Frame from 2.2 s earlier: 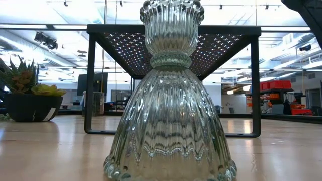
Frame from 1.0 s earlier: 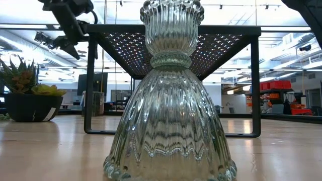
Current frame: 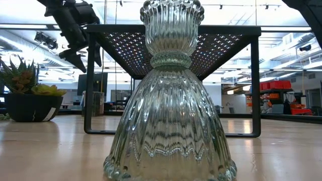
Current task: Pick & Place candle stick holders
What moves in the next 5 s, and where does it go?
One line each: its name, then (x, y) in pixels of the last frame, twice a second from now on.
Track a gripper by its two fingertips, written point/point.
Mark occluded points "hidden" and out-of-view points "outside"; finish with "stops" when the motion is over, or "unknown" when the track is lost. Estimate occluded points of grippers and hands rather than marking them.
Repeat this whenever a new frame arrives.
ribbed glass candle holder with tag: (94, 104) (94, 104) (94, 104) (94, 104) (94, 104) (94, 104) (95, 104) (97, 104) (97, 104) (92, 96) (94, 66)
robot's left gripper: (89, 70)/(103, 63) (83, 71)/(96, 69) (92, 72)/(104, 66) (89, 80)/(104, 77) (89, 91)/(103, 89) (92, 91)/(106, 89) (91, 94)/(105, 93) (94, 101)/(108, 100) (95, 101)/(108, 100) (88, 94)/(100, 92) (90, 69)/(102, 56)
robot's right gripper: outside/(161, 22) outside/(161, 22) outside/(161, 22) outside/(161, 22) outside/(161, 21) outside/(160, 21) outside/(160, 21) outside/(160, 21) outside/(160, 21) (155, 4)/(163, 25) (167, 24)/(178, 38)

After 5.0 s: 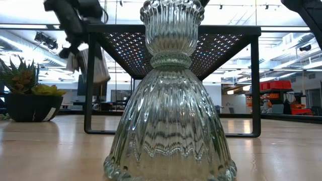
ribbed glass candle holder with tag: (94, 66) (98, 12) (120, 7) (133, 8) (146, 9) (147, 12) (147, 12) (148, 13) stops
robot's left gripper: (90, 69)/(102, 56) (95, 26)/(104, 4) (111, 11)/outside (128, 14)/outside (133, 16)/outside (132, 24)/outside (132, 24)/outside (132, 24)/outside (133, 25)/outside stops
robot's right gripper: (167, 24)/(178, 38) (172, 30)/(184, 42) (182, 36)/(192, 46) (186, 38)/(194, 47) stops

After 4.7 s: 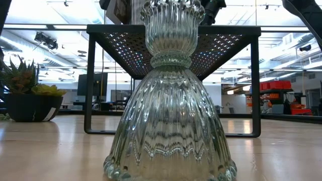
ribbed glass candle holder with tag: (149, 13) (150, 13) (151, 13) (154, 13) (156, 13) hidden hidden hidden hidden hidden hidden
robot's left gripper: (134, 26)/outside (135, 24)/outside (138, 27)/outside (137, 15)/outside (134, 15)/outside (130, 10)/outside (76, 1)/outside outside outside outside outside
robot's right gripper: (187, 38)/(195, 48) (186, 38)/(194, 47) (186, 38)/(194, 47) (185, 38)/(193, 47) (185, 38)/(193, 47) (185, 38)/(193, 47) (185, 38)/(193, 47) (185, 38)/(193, 47) (182, 32)/(191, 45) (177, 31)/(188, 44) (176, 30)/(186, 43)

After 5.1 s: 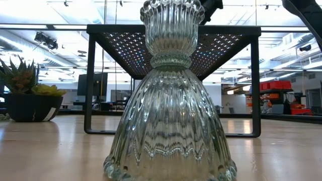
robot's right gripper: (176, 30)/(186, 43) (175, 29)/(185, 43) (175, 29)/(185, 43) (174, 29)/(184, 42) (174, 29)/(184, 42) (173, 28)/(183, 42) (171, 26)/(182, 41) (169, 26)/(180, 40) (168, 25)/(179, 40) stops

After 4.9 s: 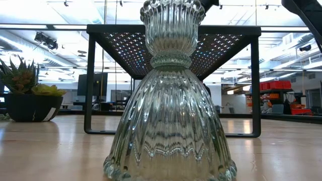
pink glass candlestick holder: hidden hidden hidden hidden (3, 120) (10, 76) (17, 32) (21, 5) hidden hidden hidden
robot's right gripper: (167, 24)/(178, 39) (165, 23)/(176, 38) (164, 22)/(175, 38) (164, 22)/(175, 37) (164, 22)/(175, 37) (164, 22)/(175, 37) (154, 2)/(161, 23) outside outside outside outside

